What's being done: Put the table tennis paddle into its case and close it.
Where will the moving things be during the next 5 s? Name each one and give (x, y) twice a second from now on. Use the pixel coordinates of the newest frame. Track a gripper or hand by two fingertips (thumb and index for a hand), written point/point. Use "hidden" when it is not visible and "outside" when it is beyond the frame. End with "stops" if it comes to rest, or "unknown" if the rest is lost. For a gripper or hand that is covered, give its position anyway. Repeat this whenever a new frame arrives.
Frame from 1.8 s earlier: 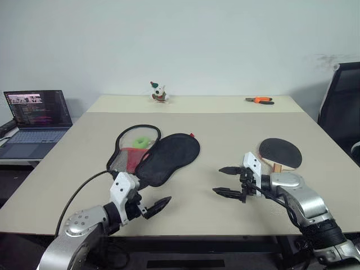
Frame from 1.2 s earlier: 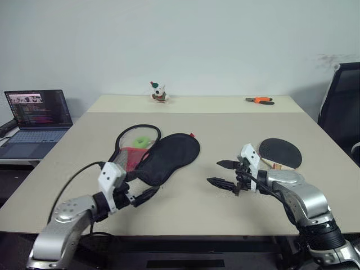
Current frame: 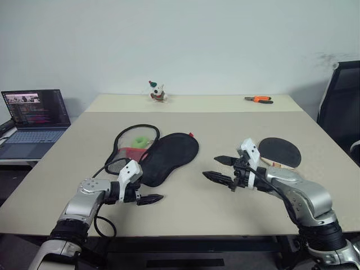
black and red paddle case: (153, 155) (153, 155) (159, 154) (170, 154) (173, 154) (174, 154) (174, 154) (172, 154) (183, 153) (196, 153) (199, 155)
green ring zipper pull: (141, 143) (141, 143) (143, 143) (148, 143) (150, 143) (151, 143) (151, 143) (150, 143) (160, 142) (172, 141) (175, 141)
left gripper: (164, 196)/(156, 179) (161, 188)/(157, 181) (176, 179)/(173, 176) (198, 178)/(195, 175) (194, 180)/(190, 170) (168, 175)/(161, 162) (155, 167)/(145, 156) (152, 159)/(142, 148) (157, 155)/(148, 144) (164, 154)/(156, 142) (168, 157)/(162, 145)
right gripper: (202, 172)/(214, 158) (207, 171)/(218, 154) (211, 169)/(222, 152) (215, 169)/(225, 153) (210, 163)/(221, 150) (202, 163)/(215, 154) (195, 161)/(205, 156) (189, 154)/(193, 152) (205, 152)/(208, 150) (220, 154)/(223, 152) (226, 158)/(230, 150)

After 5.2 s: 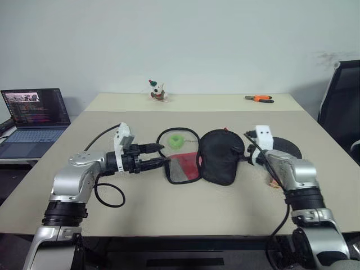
table tennis paddle: (280, 157) (280, 157) (277, 157) (272, 155) (265, 129) (232, 131) (220, 142) (218, 146) (217, 150) stops
left gripper: (170, 160)/(164, 147) (181, 169)/(177, 152) (182, 169)/(178, 152) (181, 169)/(177, 153) (171, 168)/(165, 153) (167, 167)/(160, 152) (164, 165)/(157, 150) (163, 164)/(155, 149) (164, 164)/(156, 149) (160, 164)/(151, 151) (162, 161)/(157, 155)
right gripper: (229, 159)/(232, 148) (259, 159)/(264, 146) (267, 167)/(280, 160) (267, 164)/(275, 161) (262, 144)/(270, 141) (230, 147)/(238, 144) (218, 156)/(226, 153) (216, 159)/(224, 157) (214, 159)/(226, 156) (202, 146)/(218, 138) (213, 158)/(226, 143)

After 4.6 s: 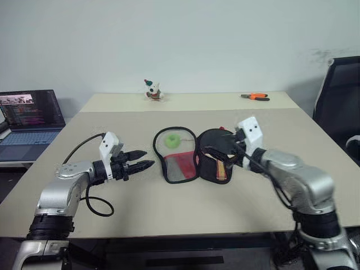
black and red paddle case: (198, 155) (198, 155) (200, 155) (209, 154) (216, 154) (219, 154) (212, 155) (200, 159) (188, 164) (185, 179) (188, 191)
table tennis paddle: (219, 150) (219, 150) (219, 150) (218, 150) (218, 150) (221, 150) (213, 151) (201, 155) (188, 159) (186, 174) (189, 184)
green ring zipper pull: (173, 141) (174, 141) (175, 141) hidden hidden (175, 140) (170, 141) (166, 142) (163, 143) (161, 147) (161, 153)
left gripper: (155, 161)/(147, 152) (164, 161)/(159, 155) (175, 158)/(173, 155) (199, 144)/(196, 141) (198, 138)/(196, 135) (165, 141)/(163, 139) (163, 143)/(161, 140) (161, 153)/(159, 150) (159, 163)/(157, 160) (164, 175)/(162, 173) (168, 181)/(165, 178)
right gripper: (204, 148)/(220, 137) (215, 160)/(227, 144) (226, 169)/(235, 150) (237, 163)/(249, 148) (239, 157)/(254, 149) (227, 160)/(240, 159) (218, 160)/(225, 162) (204, 166)/(209, 166) (190, 171)/(193, 170) (191, 186)/(194, 186) (196, 197)/(200, 198)

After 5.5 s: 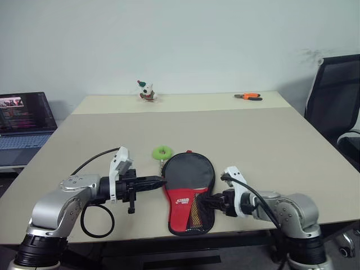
black and red paddle case: (188, 191) (188, 191) (191, 191) (192, 191) (192, 191) (192, 191) (193, 191) (195, 192) (197, 194) stops
table tennis paddle: (189, 184) (189, 184) (192, 184) (192, 184) (192, 184) (193, 184) (194, 184) (196, 185) (198, 188) stops
green ring zipper pull: (162, 153) (164, 152) (167, 152) (167, 151) (165, 149) (164, 149) (166, 149) hidden hidden (201, 146) (217, 151)
white handheld controller: hidden hidden hidden hidden hidden hidden hidden hidden (9, 108) (14, 111) (13, 123)
left gripper: (167, 182)/(165, 179) (160, 160)/(156, 157) (167, 156)/(157, 149) (171, 156)/(163, 149) (167, 156)/(163, 151) (165, 155)/(162, 151) (168, 154)/(165, 150) (179, 151)/(177, 147) (190, 150)/(187, 146) (202, 151)/(198, 147) (218, 155)/(215, 151)
right gripper: (199, 201)/(205, 198) (187, 177)/(201, 164) (182, 181)/(196, 169) (182, 181)/(197, 169) (183, 183)/(198, 171) (178, 193)/(192, 180) (183, 197)/(196, 183) (188, 209)/(201, 192) (189, 213)/(202, 196) stops
human hand: outside outside outside outside outside outside outside outside (14, 99)/(17, 99) (19, 104)/(25, 104) (15, 119)/(26, 117)

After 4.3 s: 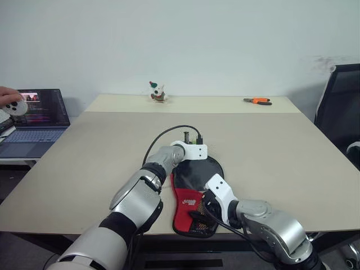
green ring zipper pull: (194, 145) (211, 149) (227, 154) (237, 157) (229, 162) (220, 169) (224, 168) (229, 167) stops
white handheld controller: (15, 107) (14, 118) (12, 129) (8, 137) hidden hidden hidden hidden hidden hidden hidden
left gripper: (195, 150)/(192, 146) (212, 154)/(208, 149) (228, 158)/(225, 153) (237, 161)/(235, 156) (229, 166)/(228, 160) (217, 172)/(222, 164) (212, 176)/(221, 163) (219, 168)/(221, 148) (192, 171)/(192, 151) (175, 169)/(170, 151) (171, 168)/(163, 152)
right gripper: (188, 213)/(202, 196) (188, 213)/(202, 196) (188, 213)/(202, 197) (188, 214)/(201, 197) (184, 212)/(198, 195) (181, 210)/(195, 193) (181, 206)/(195, 190) (181, 204)/(195, 189) (185, 195)/(199, 183) (206, 175)/(220, 169) (206, 181)/(220, 178)
human hand: (20, 98)/(24, 99) (16, 113)/(26, 112) (12, 128)/(27, 125) (6, 136)/(28, 133) outside outside outside outside outside outside outside

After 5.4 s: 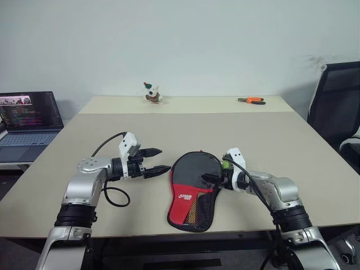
black and red paddle case: (194, 191) (196, 191) (197, 191) (197, 191) (197, 191) (198, 191) (199, 191) (200, 192) (200, 193) (201, 196) (197, 196)
table tennis paddle: (196, 184) (197, 184) (199, 184) (199, 184) (199, 184) (200, 184) (201, 185) (201, 185) (203, 186) (204, 188) (200, 188)
green ring zipper pull: (231, 167) (232, 167) (233, 167) (233, 167) (233, 167) (234, 166) (237, 175) (237, 196) (235, 220) (228, 234) (215, 236)
left gripper: (171, 167)/(163, 151) (174, 168)/(165, 152) (196, 168)/(190, 150) (199, 177)/(192, 158) (201, 182)/(195, 162) (204, 184)/(198, 164) (207, 186)/(201, 165) (209, 187)/(204, 166) (212, 187)/(206, 167) (214, 187)/(207, 166) (197, 177)/(191, 158)
right gripper: (201, 176)/(214, 174) (205, 178)/(217, 175) (228, 188)/(240, 177) (231, 178)/(244, 167) (231, 174)/(240, 164) (233, 173)/(237, 165) (236, 180)/(238, 175) (235, 202)/(237, 195) (233, 227)/(235, 218) (230, 230)/(232, 218) (228, 178)/(233, 168)

